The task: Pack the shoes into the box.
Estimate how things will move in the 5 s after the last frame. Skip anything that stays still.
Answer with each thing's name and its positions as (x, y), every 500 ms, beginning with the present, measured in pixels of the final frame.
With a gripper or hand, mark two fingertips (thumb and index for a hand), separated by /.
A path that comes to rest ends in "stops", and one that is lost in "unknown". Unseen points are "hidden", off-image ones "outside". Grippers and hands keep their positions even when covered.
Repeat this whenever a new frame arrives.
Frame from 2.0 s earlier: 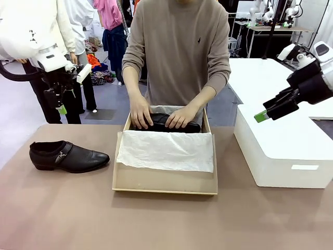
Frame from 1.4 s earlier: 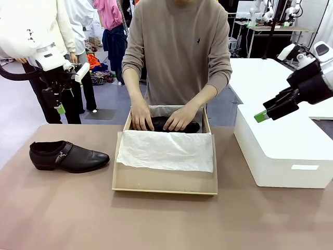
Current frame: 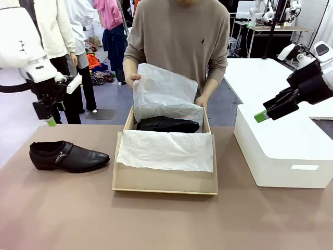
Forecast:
white tissue paper: (166, 95) (166, 110) (169, 119) (169, 122) stops
hand on the left: (140, 77)/(139, 83) (144, 104)/(144, 113) (154, 117)/(149, 128) (159, 122)/(149, 132) (155, 116)/(147, 123) (150, 101)/(147, 107) (148, 92)/(147, 97) (156, 107)/(153, 113) outside outside outside
hand on the right: (195, 103)/(197, 110) (191, 98)/(196, 106) (192, 106)/(198, 110) (180, 117)/(189, 125) (180, 112)/(187, 123) (193, 97)/(196, 107) (204, 90)/(204, 97) (210, 115)/(209, 119) outside outside outside
robot's left gripper: (54, 125)/(64, 111) (40, 135)/(50, 120) (40, 135)/(50, 121) (42, 137)/(51, 123) (47, 141)/(54, 127) (47, 146)/(54, 133) (47, 150)/(54, 137) (50, 154)/(57, 142) (53, 157)/(61, 145) (54, 157)/(59, 150) (56, 154)/(57, 153)

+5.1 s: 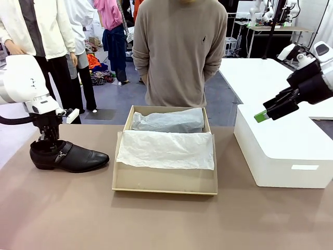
black leather shoe: (69, 156) (62, 141) (59, 126) (63, 116) (65, 115) (70, 109) (82, 100) (91, 101) (93, 102) (102, 97) (115, 91)
robot's left gripper: (56, 154)/(57, 153) (51, 144)/(52, 144) (44, 124)/(44, 123) (48, 114)/(48, 113) (49, 116)/(49, 116) (56, 109)/(55, 108) (71, 104)/(70, 104) (81, 103)/(80, 103) (81, 105)/(80, 105) (93, 102)/(91, 102) (113, 95)/(111, 95)

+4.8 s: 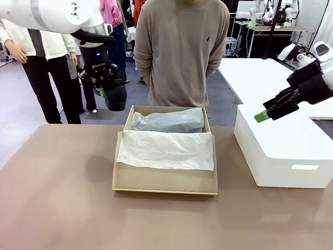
black leather shoe: (113, 92) (117, 90) (118, 92) (127, 94) (146, 101) (152, 102) (153, 104) (159, 106) (168, 112) (167, 117) (168, 122)
robot's left gripper: (105, 96)/(104, 96) (115, 94)/(114, 94) (116, 95)/(115, 96) (131, 98)/(131, 99) (153, 106)/(152, 107) (162, 108)/(161, 108) (162, 109)/(162, 110) (171, 111)/(170, 112) (181, 117)/(180, 118) (181, 122)/(181, 123) (181, 127)/(181, 128)

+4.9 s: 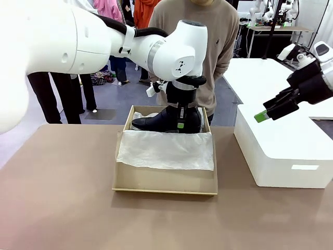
black leather shoe: (168, 121) (168, 123) (168, 122) (168, 125) (168, 130) stops
white tissue paper: (166, 150) (166, 150) (166, 150) (166, 150) (166, 147) (165, 143) stops
hand on the left: outside outside outside outside outside outside outside outside (148, 105)/(144, 111) (148, 100)/(145, 104) (140, 122)/(139, 131)
hand on the right: outside outside outside outside outside outside outside outside (221, 123)/(226, 128) (218, 109)/(219, 116) (202, 125)/(206, 132)
robot's left gripper: (181, 126)/(181, 127) (181, 128)/(181, 129) (181, 129)/(181, 129) (182, 128)/(181, 131) (184, 118)/(182, 128) (180, 103)/(174, 115) (180, 92)/(169, 103) (170, 91)/(143, 96) (162, 94)/(133, 97) (164, 93)/(135, 96) (157, 91)/(127, 92)

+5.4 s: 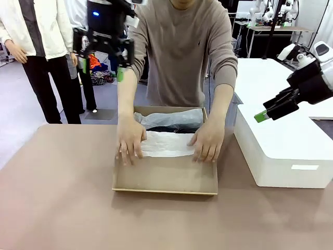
white tissue paper: (165, 143) (169, 120) stops
hand on the left: (145, 140)/(141, 158) (146, 108)/(148, 114) (149, 109)/(148, 115) (148, 114)/(146, 121) (152, 105)/(150, 112) (157, 94)/(156, 101) (154, 101)/(151, 104) (154, 103)/(151, 105) outside outside outside
hand on the right: (188, 145)/(194, 160) (197, 108)/(195, 114) (189, 109)/(186, 118) (183, 112)/(185, 125) (184, 106)/(186, 116) (187, 97)/(187, 104) (211, 107)/(212, 112) (212, 113)/(212, 117) outside outside outside
robot's left gripper: (121, 82)/(91, 74) (76, 80)/(57, 71) (72, 83)/(56, 74) (73, 83)/(56, 74) (73, 83)/(56, 74) (66, 81)/(56, 70) (35, 84)/(41, 71) (37, 93)/(43, 80) (38, 92)/(45, 80) (62, 94)/(66, 88) (78, 101)/(78, 101)

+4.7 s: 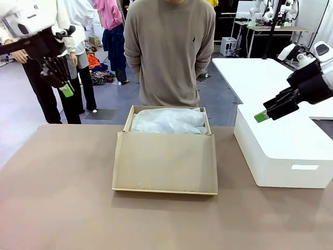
robot's left gripper: (70, 96)/(72, 93) (82, 106)/(82, 106) (82, 117)/(82, 117) (85, 115)/(85, 115) (86, 120)/(86, 120) (93, 133)/(93, 133) (94, 136)/(94, 136) (94, 136)/(94, 136) (100, 144)/(100, 144) (109, 147)/(109, 147) (116, 150)/(116, 150)

